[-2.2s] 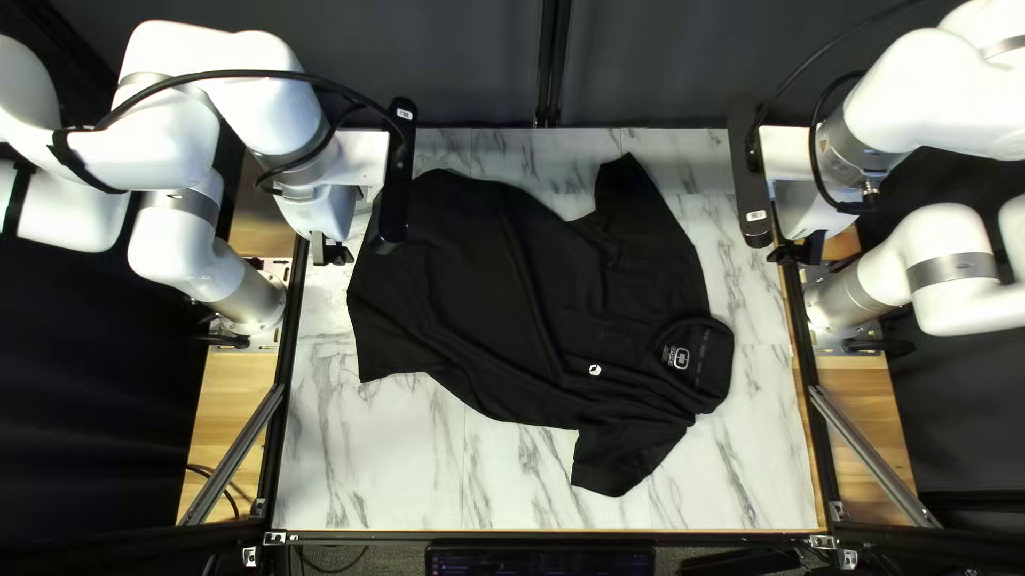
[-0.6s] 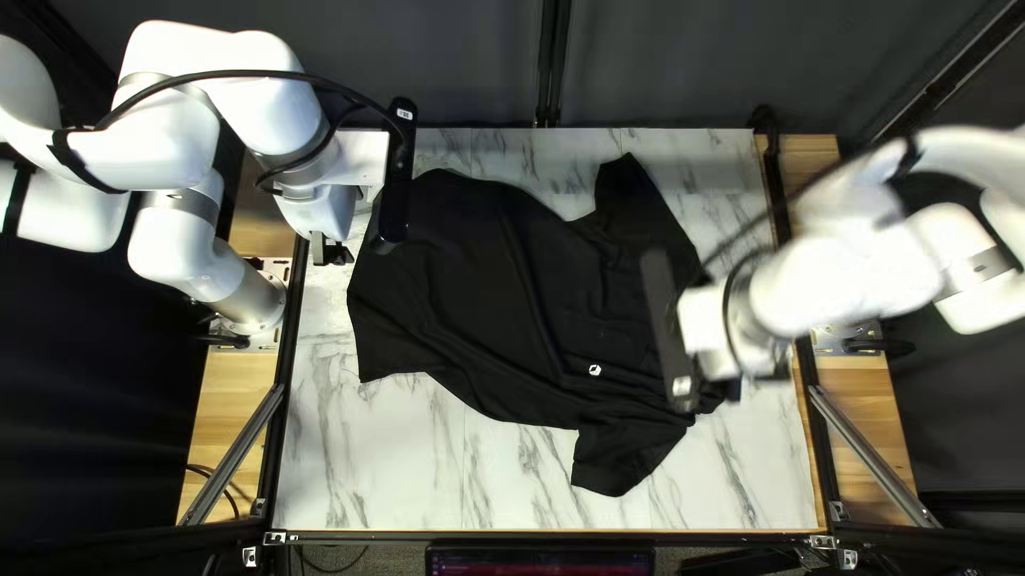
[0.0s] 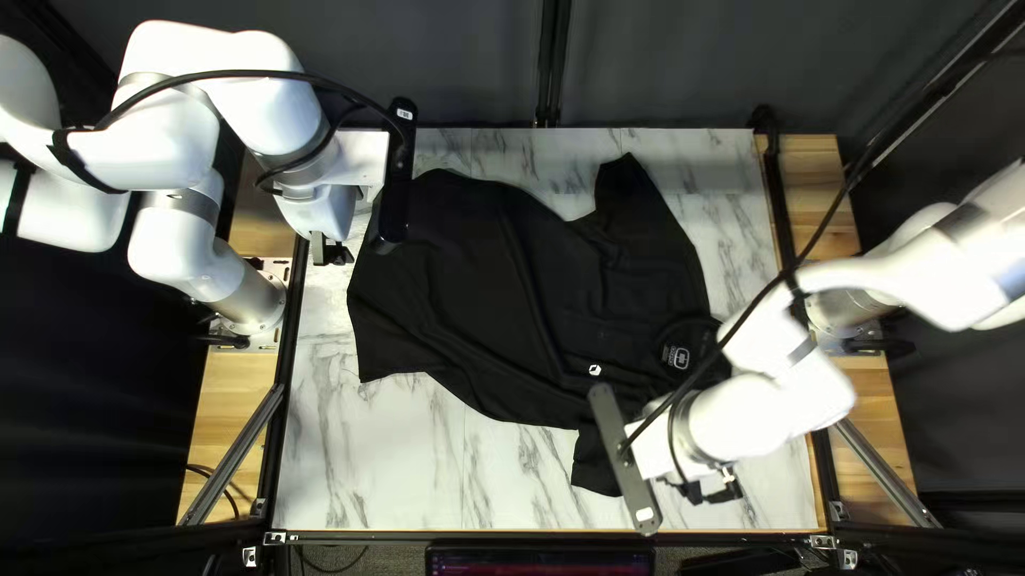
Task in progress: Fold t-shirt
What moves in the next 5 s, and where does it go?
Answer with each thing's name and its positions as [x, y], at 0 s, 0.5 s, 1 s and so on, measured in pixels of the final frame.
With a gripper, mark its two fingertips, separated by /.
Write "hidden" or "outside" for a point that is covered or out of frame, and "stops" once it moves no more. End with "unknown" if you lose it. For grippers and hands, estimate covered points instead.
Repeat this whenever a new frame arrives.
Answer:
right gripper: [676, 482]/[666, 451] [643, 493]/[629, 464] [630, 489]/[614, 465] [624, 486]/[615, 472] [629, 488]/[626, 483] [643, 495]/[640, 490] [656, 501]/[653, 496] [668, 505]/[665, 501] [671, 501]/[666, 494] [691, 481]/[684, 464] [711, 461]/[702, 435]

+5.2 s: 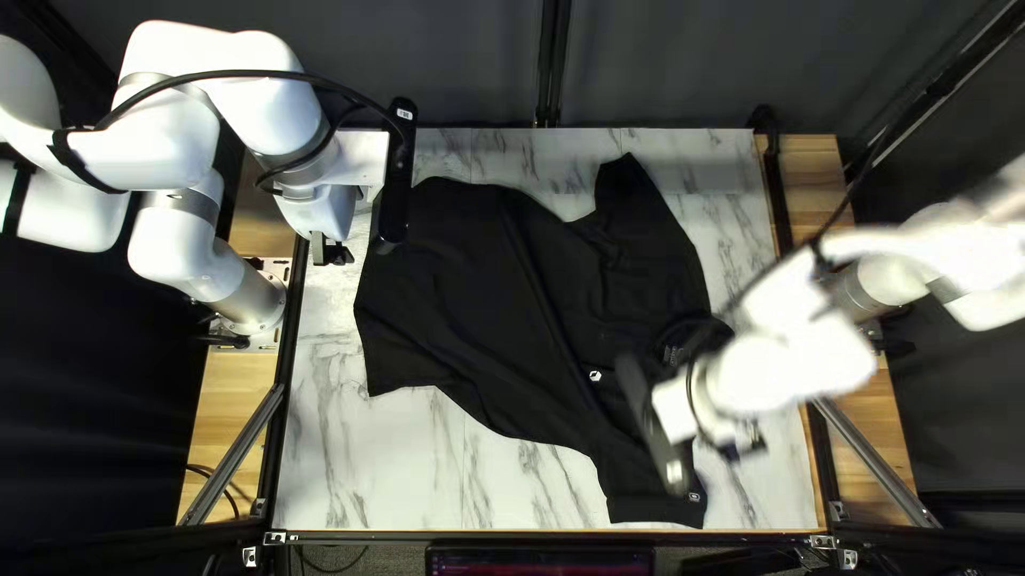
right gripper: [721, 451]/[711, 421] [705, 356]/[696, 329] [690, 276]/[682, 252] [676, 245]/[668, 223] [663, 215]/[655, 193] [651, 190]/[643, 169] [648, 186]/[642, 169] [645, 182]/[640, 168] [641, 178]/[638, 170] [639, 174]/[637, 170] [646, 165]/[644, 160]

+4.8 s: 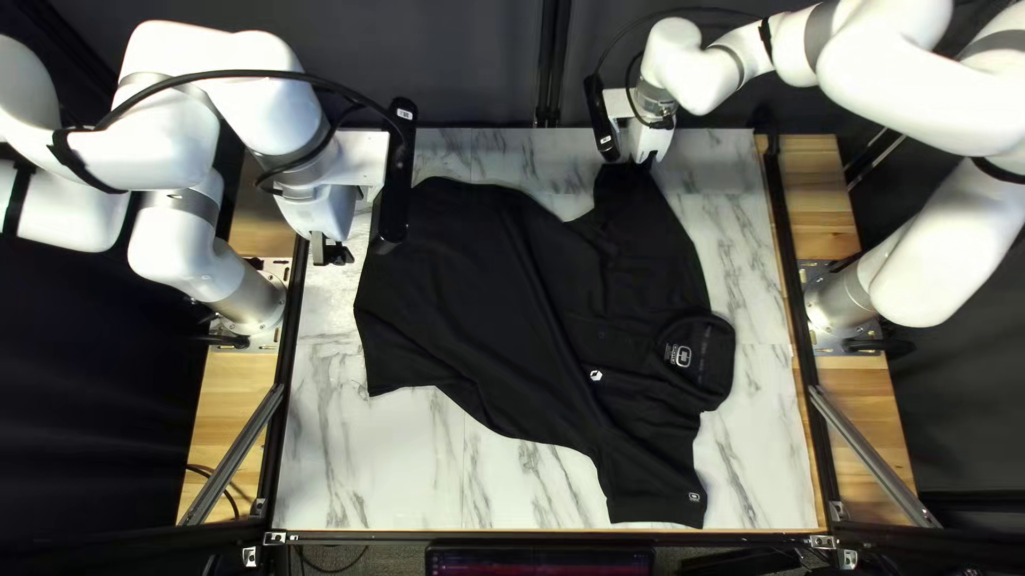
black polo t-shirt: [541, 328] [545, 324] [550, 317] stops
left gripper: [343, 262]/[351, 240] [343, 262]/[351, 240] [343, 262]/[351, 240] [343, 262]/[351, 240] [343, 262]/[351, 240] [343, 262]/[351, 240] [343, 262]/[351, 240] [351, 291]/[358, 266] [363, 334]/[368, 305] [375, 377]/[378, 344] [379, 406]/[381, 373]
right gripper: [639, 173]/[637, 168] [655, 153]/[654, 148] [664, 136]/[662, 131] [666, 130]/[664, 124] [678, 148]/[672, 134] [729, 157]/[721, 145] [780, 167]/[771, 156] [796, 170]/[786, 160] stops

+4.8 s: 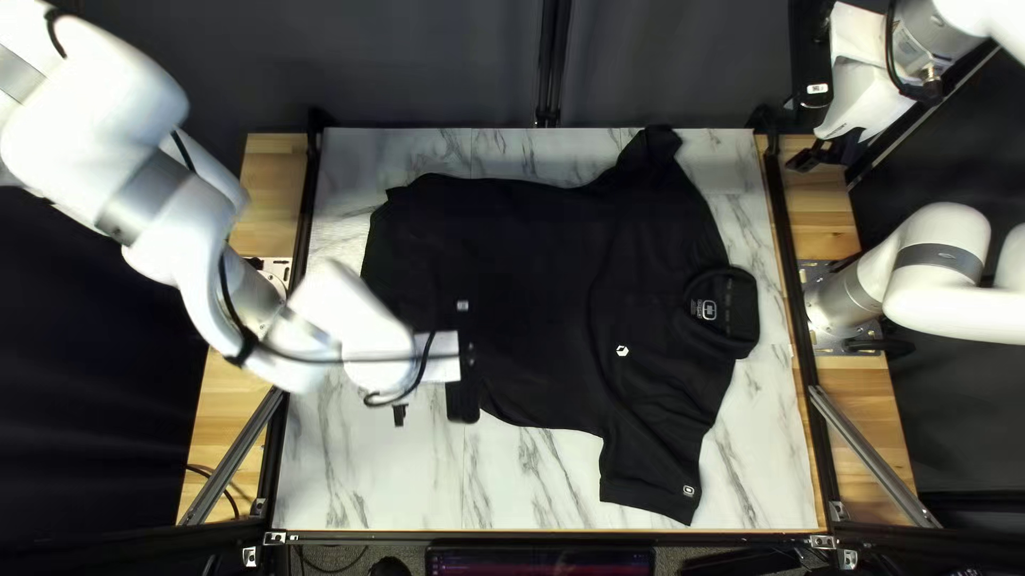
left gripper: [380, 403]/[381, 370] [378, 411]/[380, 379] [378, 410]/[380, 378] [380, 403]/[381, 376] [380, 389]/[380, 384] [369, 412]/[369, 407] [351, 420]/[351, 411] [341, 393]/[342, 374] [335, 355]/[338, 327] [360, 274]/[358, 249] [382, 228]/[377, 206]

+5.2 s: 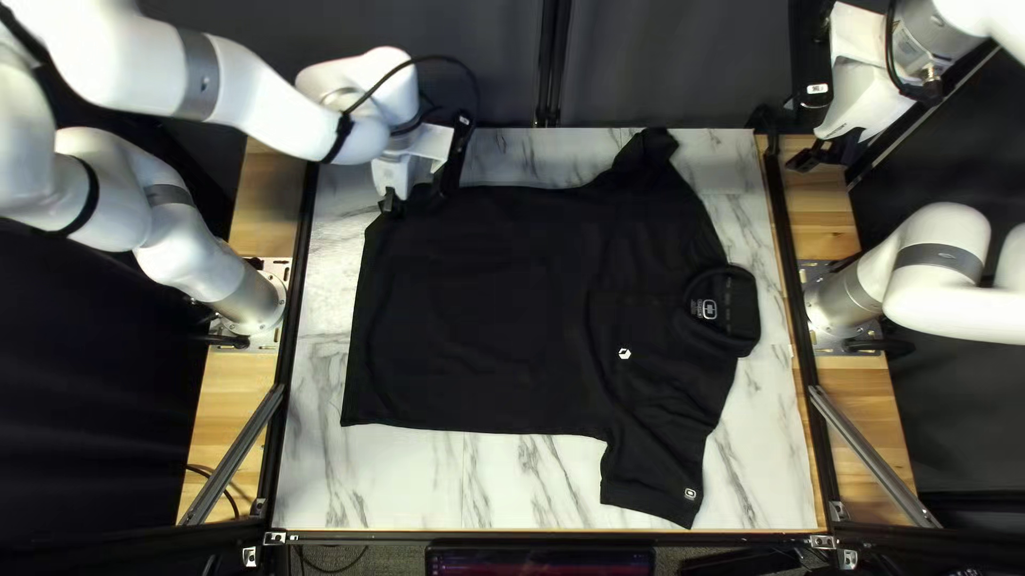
left gripper: [389, 219]/[383, 198] [411, 216]/[403, 195] [413, 219]/[405, 198] [399, 233]/[391, 212] [407, 216]/[401, 202] [403, 211]/[399, 204] [388, 227]/[385, 220] [384, 236]/[379, 225] [388, 236]/[381, 218] stops

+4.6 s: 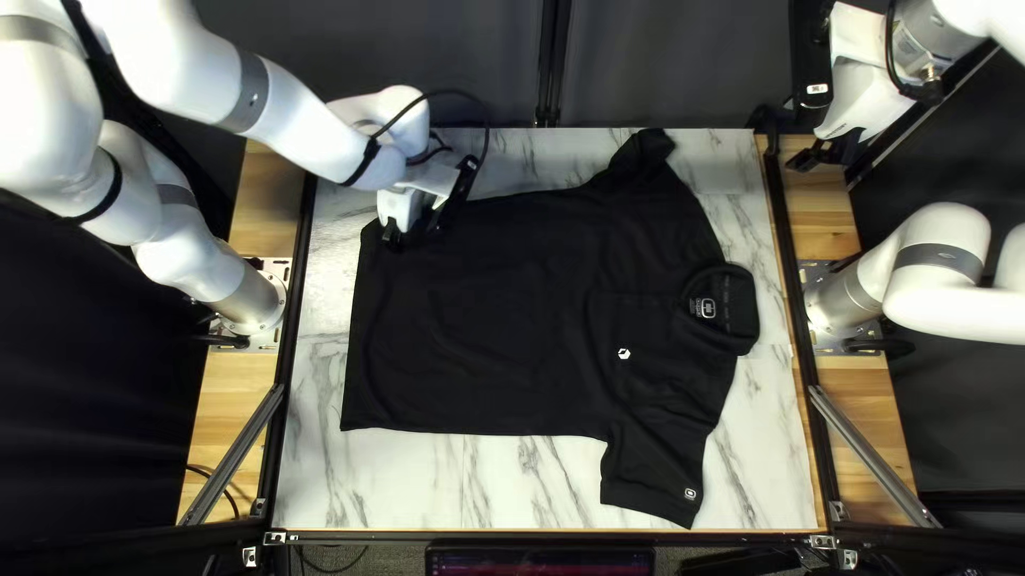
left gripper: [388, 243]/[380, 221] [392, 240]/[383, 215] [396, 230]/[386, 210] [379, 275]/[375, 268] [367, 306]/[364, 299] [384, 311]/[382, 300] [399, 317]/[397, 294] [405, 315]/[402, 291] [409, 315]/[405, 291] stops

